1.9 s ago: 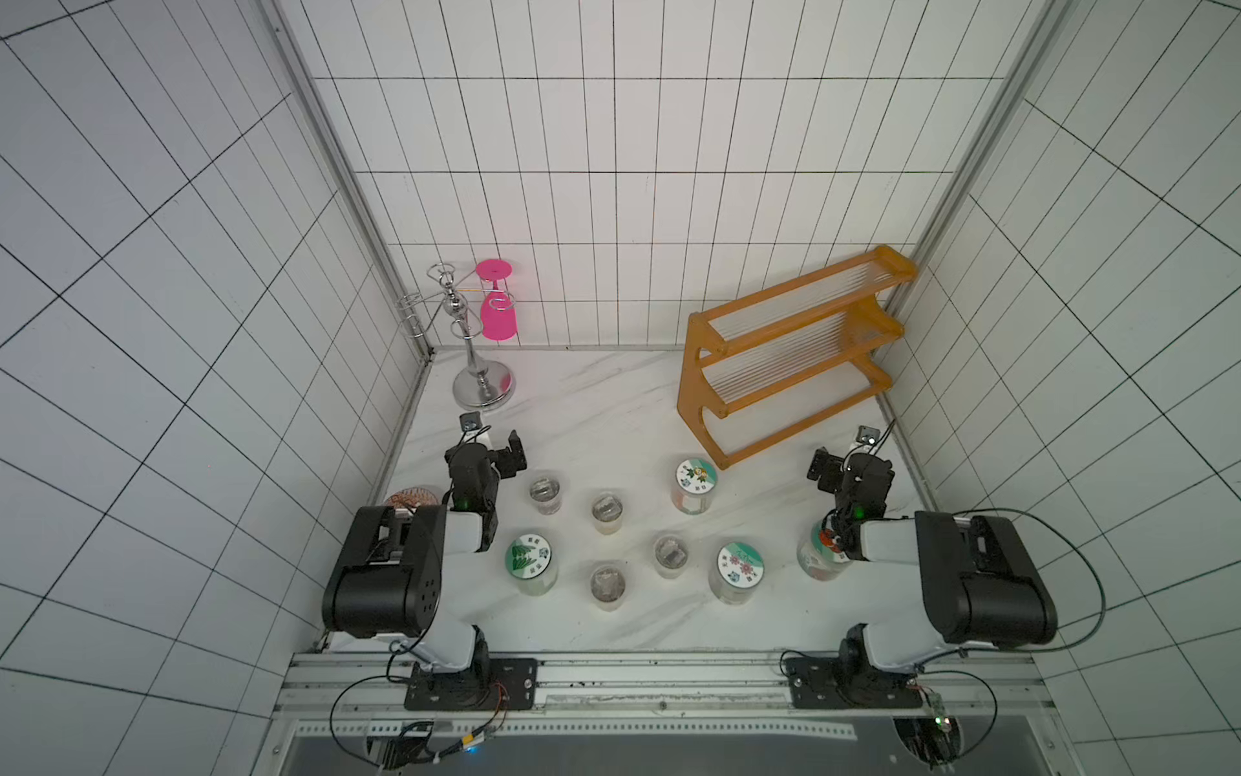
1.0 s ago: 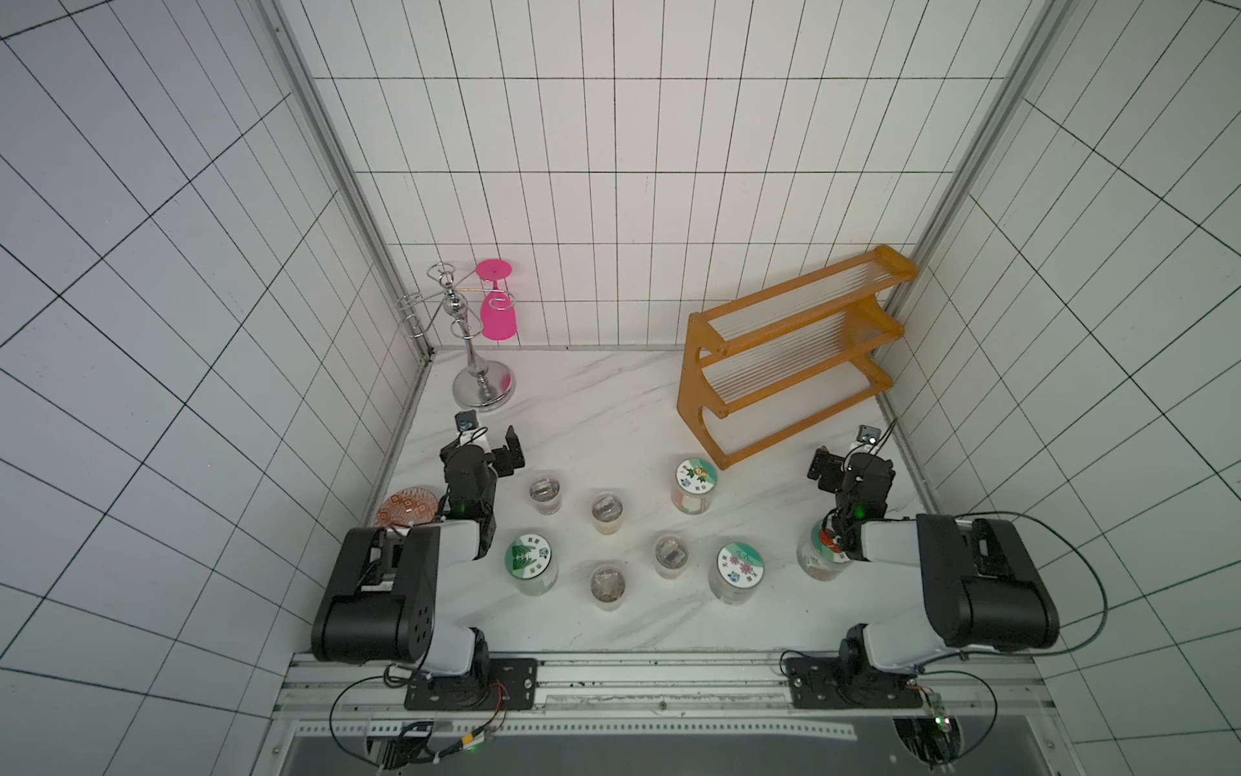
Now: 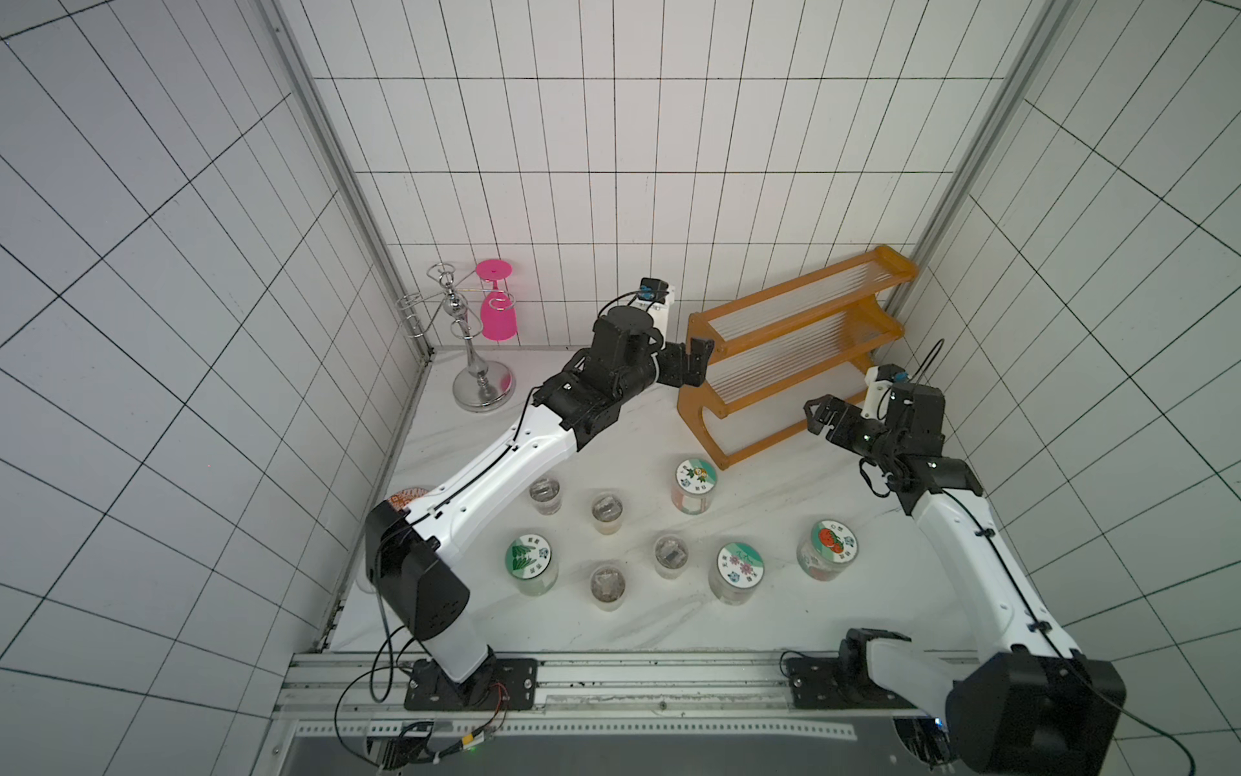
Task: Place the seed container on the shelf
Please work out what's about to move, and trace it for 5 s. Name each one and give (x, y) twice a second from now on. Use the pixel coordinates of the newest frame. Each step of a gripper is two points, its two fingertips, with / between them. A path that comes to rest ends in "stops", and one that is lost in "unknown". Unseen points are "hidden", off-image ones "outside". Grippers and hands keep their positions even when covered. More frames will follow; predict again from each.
wooden three-tier shelf: (791, 355) (791, 355) (791, 355) (791, 355) (791, 355) (791, 355) (791, 355) (781, 351) (762, 351) (735, 365) (693, 373)
robot's left gripper: (657, 333)/(709, 343) (682, 322)/(734, 326) (684, 328)/(729, 330) (685, 326)/(719, 327) (657, 329)/(695, 329) (695, 329)/(738, 331) (695, 339)/(730, 340) (689, 331)/(710, 331) (657, 318)/(671, 318) (615, 319)/(623, 319) (557, 327)/(565, 327)
robot's right gripper: (806, 404)/(849, 423) (787, 410)/(830, 425) (784, 414)/(828, 428) (785, 415)/(830, 429) (786, 416)/(831, 430) (786, 417)/(831, 431) (786, 417)/(832, 431) (786, 418)/(831, 431) (788, 419)/(831, 431) (789, 420)/(828, 430) (776, 426)/(811, 433)

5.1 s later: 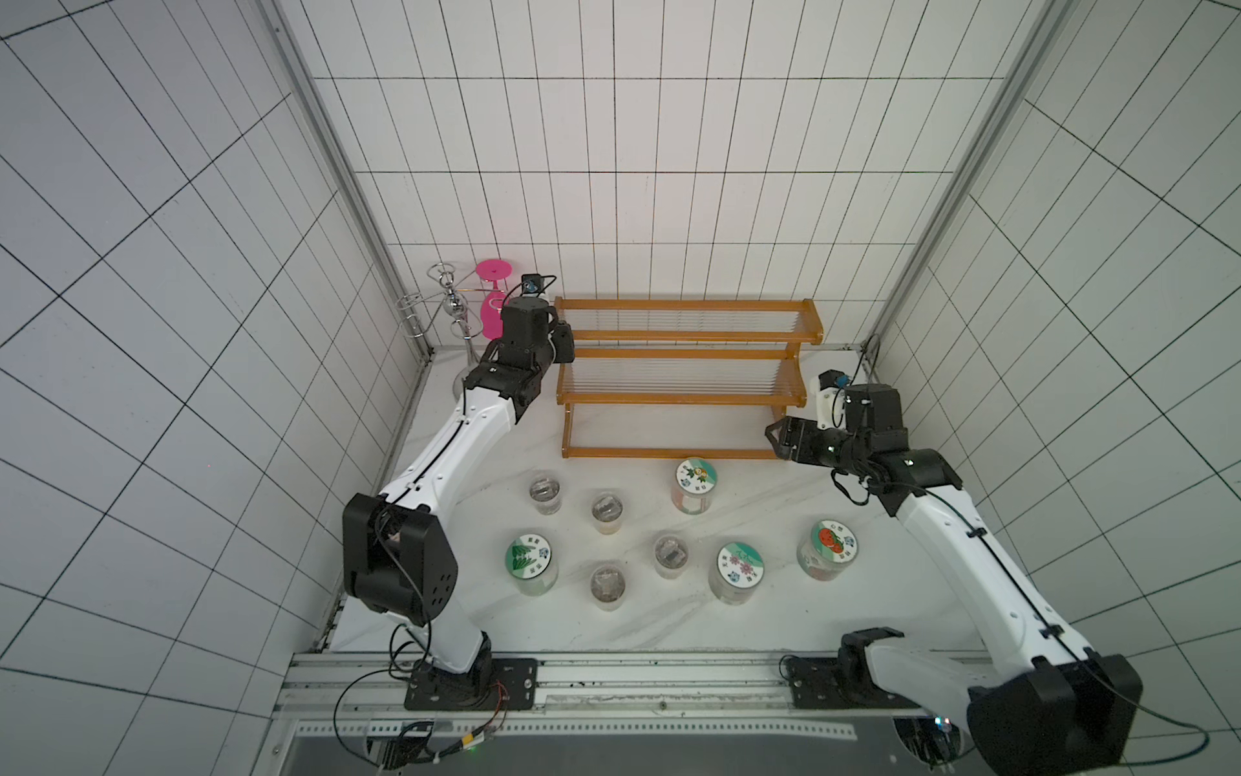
small clear seed cup with red label: (669, 555) (669, 555) (669, 555) (669, 555) (669, 555) (669, 555) (669, 555) hidden hidden (716, 489) (710, 492)
robot's left gripper: (551, 327)/(559, 327) (518, 328)/(558, 324) (485, 342)/(540, 335) (511, 424)/(559, 421) (520, 443)/(565, 441) (521, 447)/(566, 444) (522, 450)/(567, 447) (529, 451)/(573, 450) (606, 455)/(645, 488) (670, 459)/(697, 507) (706, 470)/(724, 525)
robot's right gripper: (767, 430)/(803, 436) (727, 454)/(763, 454) (683, 499)/(721, 488) (648, 541)/(693, 525) (641, 548)/(686, 534) (643, 552)/(685, 541) (654, 561)/(694, 552) (662, 561)/(698, 550) (694, 497)/(733, 487) (712, 491)/(751, 477) (704, 499)/(740, 482)

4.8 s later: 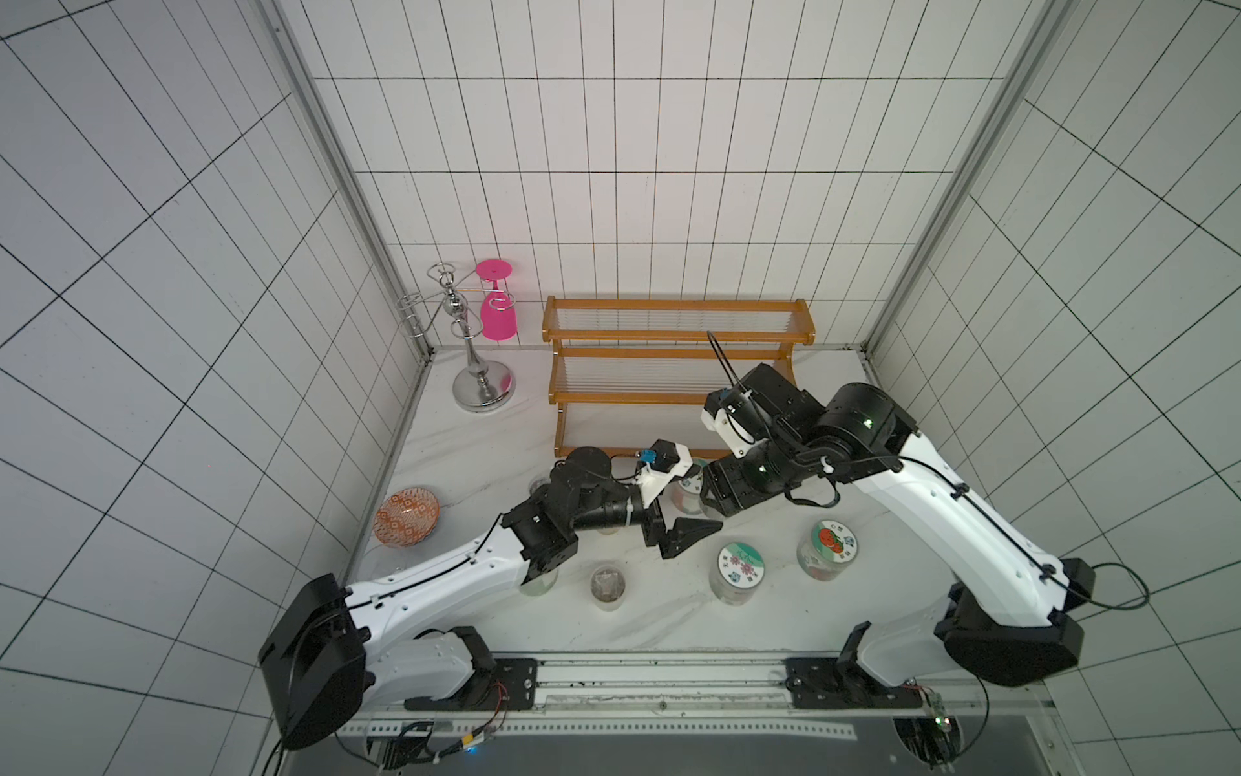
small clear seed cup with red label: (712, 491) (708, 493) (707, 490) (699, 469) (655, 400) (604, 327) (588, 305) stops
robot's left gripper: (698, 470)/(719, 524) (711, 475)/(725, 523) (717, 482)/(726, 515) (712, 469)/(723, 496) (651, 403)/(673, 417) (595, 325)/(619, 329) (577, 304)/(600, 305) (575, 303)/(597, 304) (570, 303)/(601, 304) (558, 309)/(599, 310) (550, 325)/(597, 329)
robot's right gripper: (706, 497)/(743, 480) (702, 501)/(738, 484) (701, 501)/(737, 484) (701, 479)/(752, 457) (759, 452)/(816, 438) (738, 469)/(793, 459) (734, 470)/(789, 460) (732, 470)/(787, 460) (733, 472)/(787, 463) stops

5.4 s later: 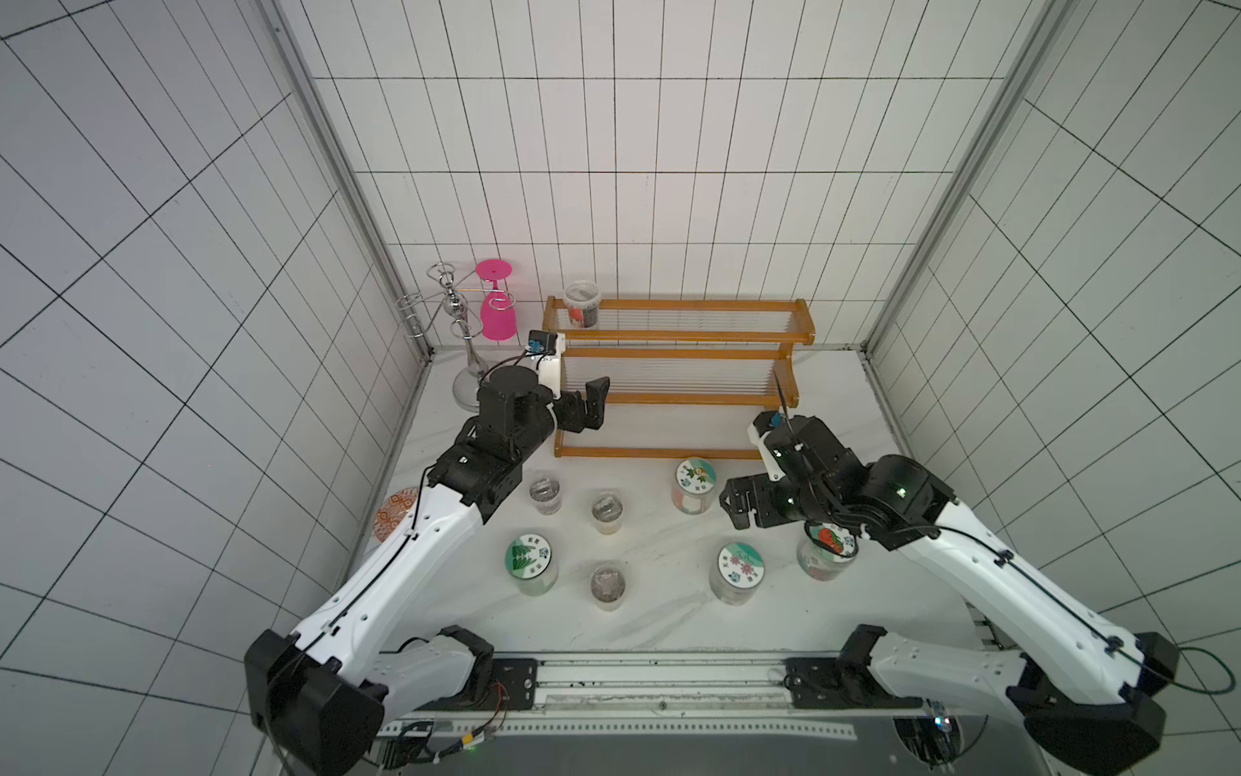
small clear seed cup with yellow label: (607, 512) hidden hidden hidden hidden hidden hidden hidden (743, 469) stops
robot's left gripper: (555, 372)/(607, 380) (526, 442)/(579, 447) (497, 458)/(553, 461) (494, 462)/(550, 466) (493, 463)/(549, 468) (493, 465)/(549, 470) (509, 456)/(562, 464) (584, 432)/(629, 461) (665, 438)/(696, 486) (721, 453)/(739, 507) (732, 452)/(749, 502)
robot's right gripper: (723, 499)/(776, 489) (662, 497)/(708, 485) (612, 504)/(655, 485) (592, 517)/(635, 494) (586, 520)/(624, 498) (593, 520)/(623, 502) (628, 478)/(661, 463) (701, 454)/(737, 443) (733, 465)/(771, 454) (728, 471)/(765, 459) (725, 474)/(761, 463)

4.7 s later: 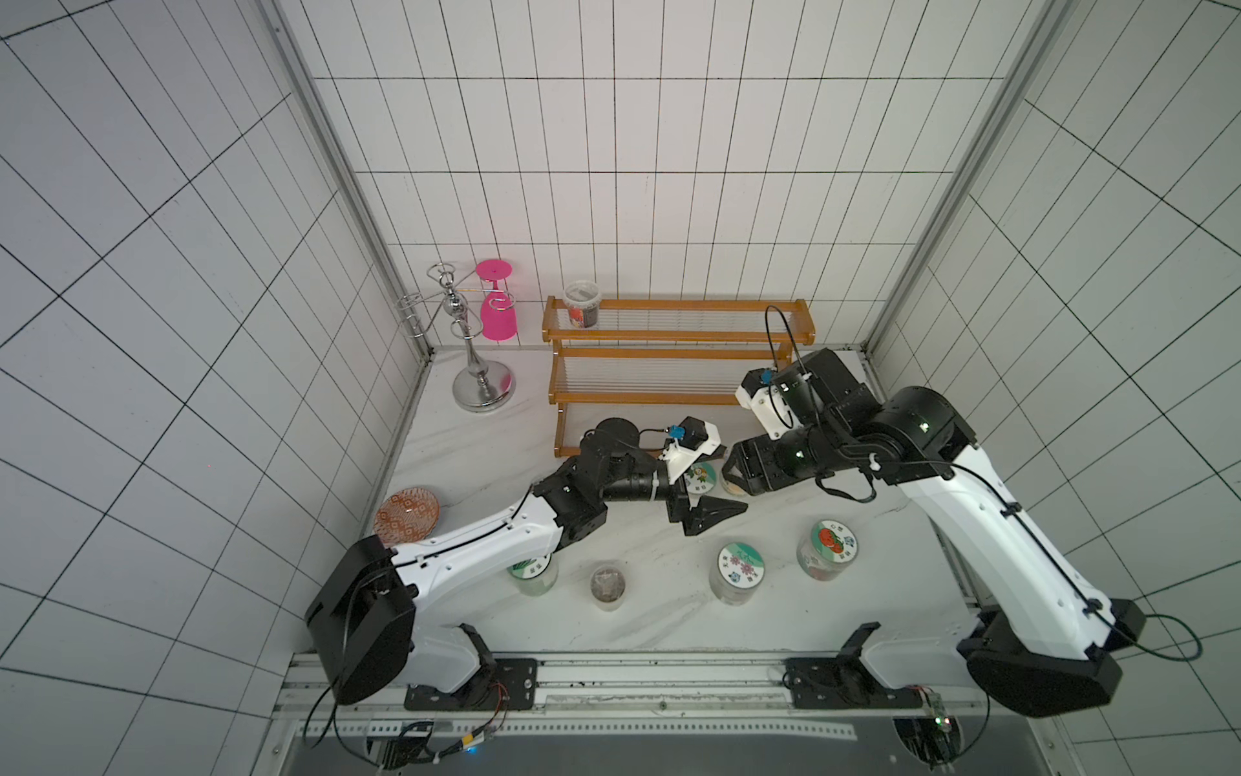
small clear seed cup with yellow label: (737, 473) (734, 473) (732, 472) (722, 454) (681, 394) (650, 317) (645, 303) stops
robot's left gripper: (728, 453)/(745, 507) (736, 453)/(750, 495) (741, 456)/(751, 485) (731, 445)/(744, 469) (679, 399)/(700, 413) (642, 314)/(667, 318) (634, 303)/(657, 305) (629, 300)/(660, 305) (625, 313)/(666, 320) (601, 333)/(651, 340) (562, 408)/(611, 408)
robot's right gripper: (727, 473)/(763, 461) (724, 475)/(759, 463) (720, 470)/(760, 457) (722, 451)/(774, 435) (771, 435)/(833, 426) (754, 466)/(811, 461) (744, 473)/(799, 470) (747, 472)/(801, 470) (747, 471)/(801, 469) (744, 475)/(797, 473) (722, 479)/(768, 474)

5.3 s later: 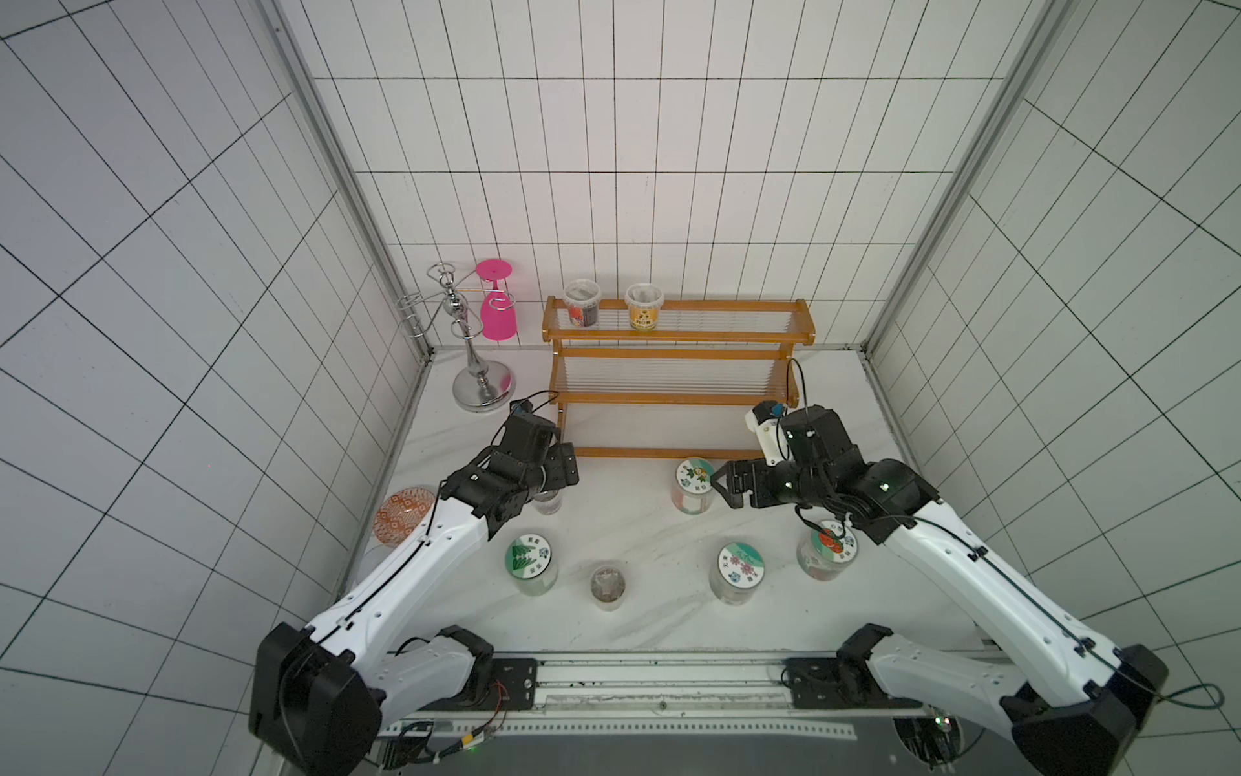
small clear seed cup with dark contents: (545, 495) (545, 495) (545, 495) (545, 495) hidden hidden (657, 483) (661, 484) (664, 486) (670, 477) (681, 456)
robot's left gripper: (525, 466)/(571, 457) (521, 496)/(566, 485) (525, 500)/(565, 490) (531, 497)/(564, 491) (569, 455)/(605, 459) (603, 464)/(634, 484) (642, 474)/(668, 502) (650, 476)/(674, 505) (652, 478)/(675, 507) (635, 440)/(675, 482) (573, 413)/(625, 440)
robot's right gripper: (711, 481)/(755, 475) (702, 486)/(744, 477) (701, 488)/(743, 478) (702, 488)/(744, 476) (695, 479)/(731, 456) (687, 494)/(709, 450) (667, 518)/(675, 466) (664, 515)/(667, 478) (664, 513)/(667, 483) (665, 512)/(669, 484) (685, 457)/(697, 434)

